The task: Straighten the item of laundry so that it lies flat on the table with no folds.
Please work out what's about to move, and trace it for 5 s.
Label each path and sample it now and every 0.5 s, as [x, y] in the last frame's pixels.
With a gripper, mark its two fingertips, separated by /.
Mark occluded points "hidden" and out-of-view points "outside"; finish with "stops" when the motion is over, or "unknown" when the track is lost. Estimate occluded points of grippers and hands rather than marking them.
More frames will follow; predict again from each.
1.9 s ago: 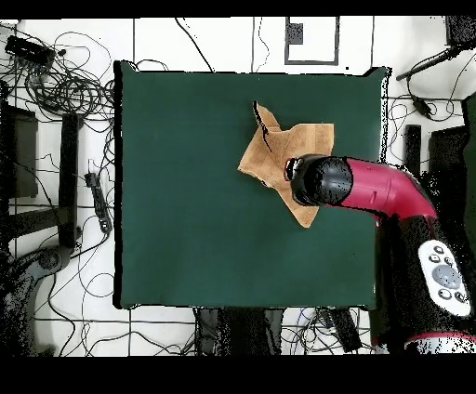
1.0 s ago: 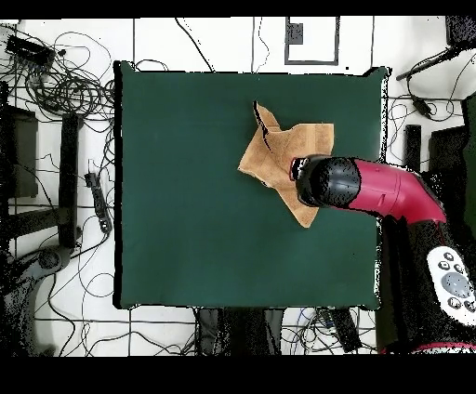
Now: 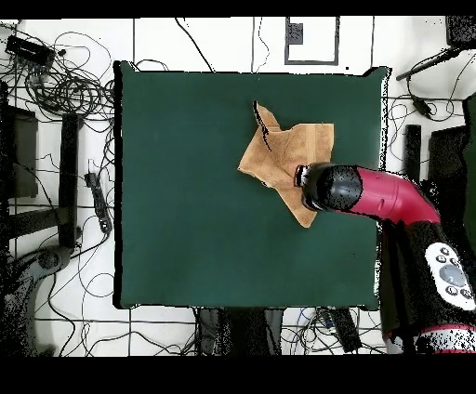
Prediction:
gripper: [313, 175]/[313, 175] [302, 184]/[302, 184] [299, 186]/[299, 186] [296, 186]/[296, 186] [286, 179]/[286, 179] [280, 171]/[280, 171] stops

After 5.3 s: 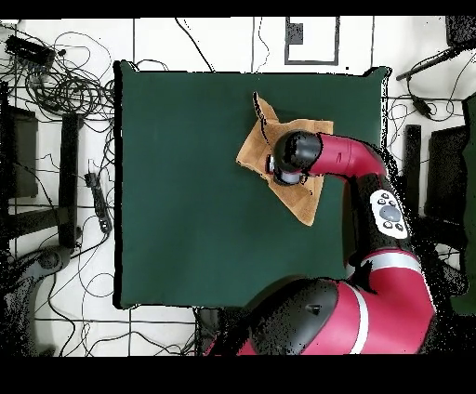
gripper: [281, 171]/[281, 171] [281, 171]/[281, 171] [281, 171]/[281, 171] [281, 171]/[281, 171] [281, 171]/[281, 171] [281, 171]/[281, 171] [281, 171]/[281, 171] [281, 171]/[281, 172] [281, 171]/[281, 171] [281, 173]/[282, 173] [287, 167]/[291, 168]

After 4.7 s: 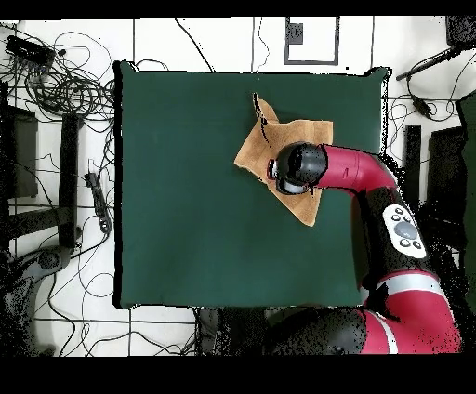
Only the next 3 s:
gripper: [283, 173]/[284, 173] [284, 164]/[299, 166] [286, 163]/[300, 165] [286, 159]/[301, 161] [290, 149]/[304, 150] stops

